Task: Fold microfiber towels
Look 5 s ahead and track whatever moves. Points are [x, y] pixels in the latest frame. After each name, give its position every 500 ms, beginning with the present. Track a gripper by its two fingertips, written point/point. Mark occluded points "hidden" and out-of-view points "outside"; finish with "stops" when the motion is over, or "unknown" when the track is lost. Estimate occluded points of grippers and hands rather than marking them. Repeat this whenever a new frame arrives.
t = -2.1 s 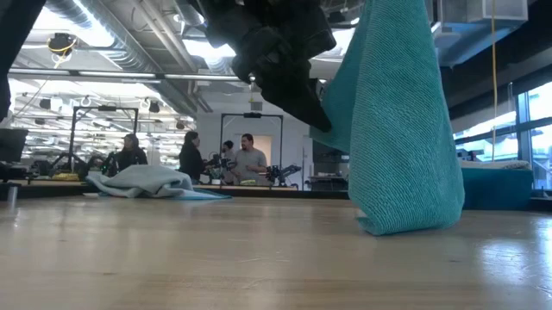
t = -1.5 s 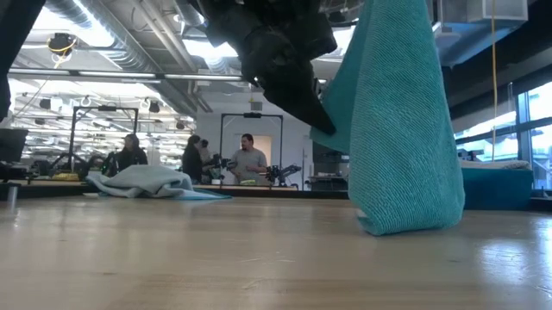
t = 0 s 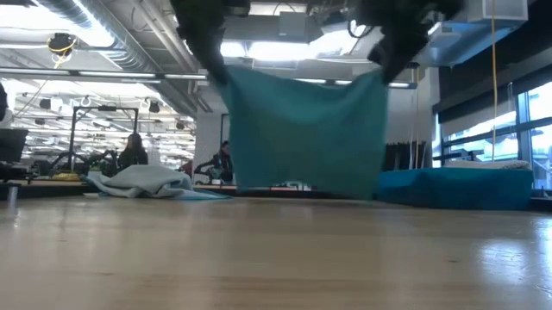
teal microfiber towel: [305, 133] [304, 155] [302, 177] [300, 189] [302, 195] [304, 202] [304, 202] [308, 203] [293, 206] [286, 207] [283, 208]
robot's left gripper: [225, 84]/[225, 84] [149, 125]/[149, 125] [189, 136]/[189, 136] [184, 184]/[184, 184] [201, 184]/[201, 184] [200, 175]/[200, 181] [245, 148]/[241, 151] [217, 210]/[214, 216] [218, 208]/[216, 209] [268, 141]/[268, 134] [225, 193]/[221, 199]
robot's right gripper: [384, 81]/[383, 81] [495, 143]/[493, 144] [406, 142]/[405, 142] [386, 173]/[386, 173] [387, 179]/[387, 179] [391, 181]/[385, 178] [406, 176]/[390, 175] [419, 190]/[400, 186] [456, 220]/[436, 216] [448, 117]/[414, 125] [357, 150]/[344, 148]

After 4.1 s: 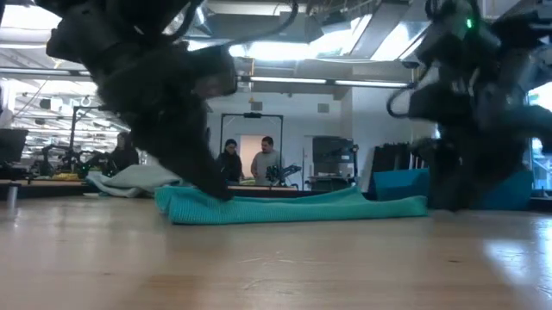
teal microfiber towel: [289, 207] [286, 208] [282, 209] [271, 212] [246, 218] [241, 219] [255, 223] [257, 225] [256, 226] [249, 226] [241, 226]
robot's left gripper: [225, 202]/[224, 201] [241, 160]/[240, 161] [222, 197]/[218, 202] [191, 216]/[190, 215] [212, 179]/[219, 170] [180, 190]/[171, 193] [207, 230]/[201, 237] [219, 233]/[216, 238] [224, 228]/[222, 233] [221, 229]/[220, 232] [213, 230]/[209, 235]
robot's right gripper: [453, 212]/[433, 210] [425, 104]/[396, 110] [351, 157]/[336, 155] [330, 134]/[310, 133] [340, 219]/[302, 177] [260, 196]/[236, 159] [263, 213]/[239, 178] [344, 205]/[315, 162] [380, 275]/[332, 218] [319, 286]/[283, 234] [323, 288]/[291, 242]

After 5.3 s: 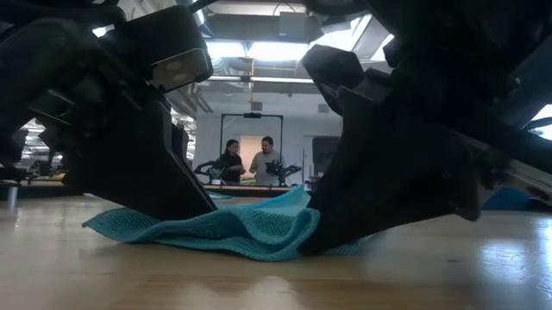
teal microfiber towel: [241, 226] [270, 221] [267, 203] [226, 165] [229, 168] [233, 162] [254, 145] [287, 148] [319, 151] [350, 155] [349, 173]
robot's left gripper: [212, 231]/[209, 235] [217, 155]/[208, 157] [202, 27]/[180, 1] [233, 58]/[222, 42] [215, 110]/[196, 94] [195, 144]/[172, 121] [193, 152]/[174, 135] [191, 152]/[181, 144] [205, 129]/[205, 129] [284, 119]/[284, 119] [294, 143]/[294, 143]
robot's right gripper: [316, 274]/[314, 271] [367, 156]/[364, 155] [304, 118]/[302, 116] [267, 70]/[267, 70] [273, 82]/[273, 81] [273, 79]/[273, 78] [285, 55]/[285, 54] [302, 73]/[302, 72] [320, 66]/[319, 66] [391, 86]/[390, 85] [391, 133]/[390, 131]

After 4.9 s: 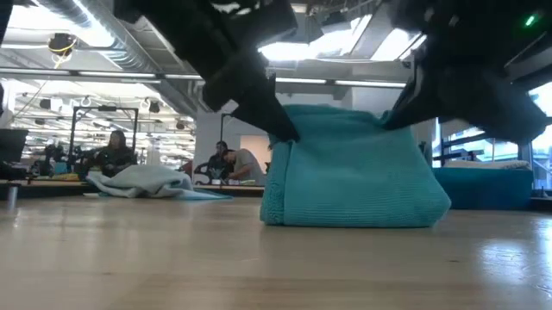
teal microfiber towel: [352, 171] [340, 181] [347, 193] [352, 202] [350, 205] [346, 205] [342, 204] stops
robot's left gripper: [294, 140]/[294, 140] [289, 153]/[289, 153] [285, 169]/[285, 169] [278, 181]/[280, 187] [279, 179]/[280, 185] [315, 149]/[316, 155] [324, 144]/[321, 155] [322, 202]/[319, 226] [311, 194]/[311, 218] [305, 212]/[306, 230] [304, 221]/[304, 227]
robot's right gripper: [394, 124]/[394, 122] [375, 152]/[374, 150] [370, 169]/[370, 167] [374, 181]/[372, 172] [385, 149]/[382, 129] [410, 175]/[389, 158] [387, 207]/[369, 175] [379, 218]/[364, 185] [384, 231]/[369, 198] [379, 235]/[367, 211] [378, 237]/[374, 231]

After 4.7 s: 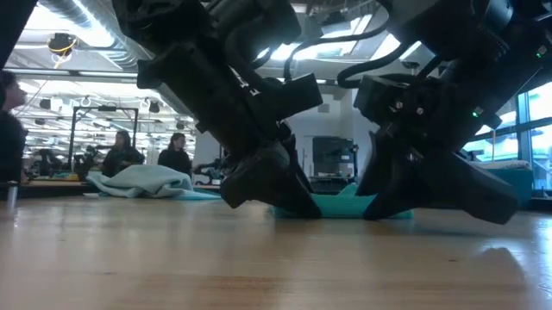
teal microfiber towel: [340, 204] [338, 202] [325, 190] [309, 174] [313, 164] [323, 141] [334, 119] [345, 107] [376, 135] [404, 110] [444, 136]
robot's left gripper: [304, 213]/[306, 230] [303, 225]/[303, 225] [301, 175]/[301, 175] [295, 144]/[295, 144] [296, 143]/[296, 143] [299, 140]/[299, 140] [329, 77]/[329, 77] [337, 61]/[337, 61] [312, 84]/[314, 86] [292, 89]/[293, 91] [284, 88]/[285, 91]
robot's right gripper: [377, 237]/[366, 216] [377, 235]/[376, 233] [367, 184]/[367, 183] [366, 168]/[358, 153] [346, 186]/[347, 169] [348, 170]/[348, 168] [364, 109]/[364, 108] [374, 87]/[374, 87] [383, 104]/[383, 104] [411, 76]/[411, 77] [459, 89]/[459, 89]

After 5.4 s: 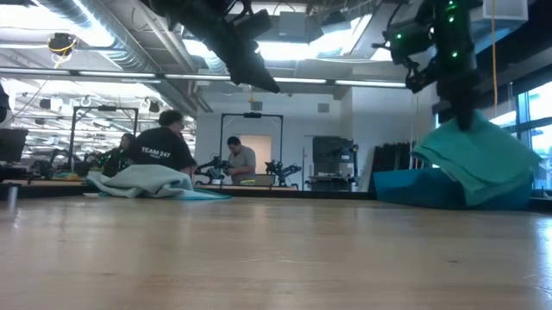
teal microfiber towel: [477, 157] [457, 154] [459, 157] [461, 160] [463, 161] [466, 161] stops
pale gray-green towel: [140, 182] [140, 182] [140, 182] [140, 182] [140, 182] [140, 182] [140, 182] [140, 182] [140, 182] [142, 182] [151, 183]
light blue towel: [177, 195] [177, 195] [177, 195] [177, 195] [177, 195] [177, 195] [177, 195] [177, 195] [177, 195] [179, 195] [190, 196]
robot's left gripper: [277, 89]/[278, 92] [277, 90]/[278, 92] [275, 93]/[275, 96] [274, 94]/[274, 97] [274, 94]/[275, 96] [273, 96]/[274, 99] [250, 109]/[250, 112] [209, 142]/[209, 145] [199, 184]/[202, 186] [181, 204]/[186, 206] [197, 198]/[197, 198]
robot's right gripper: [470, 128]/[470, 128] [448, 144]/[448, 144] [439, 157]/[440, 157] [438, 159]/[441, 156] [420, 144]/[425, 137] [444, 165]/[448, 161] [453, 175]/[456, 170] [359, 105]/[359, 110] [341, 84]/[337, 89] stops

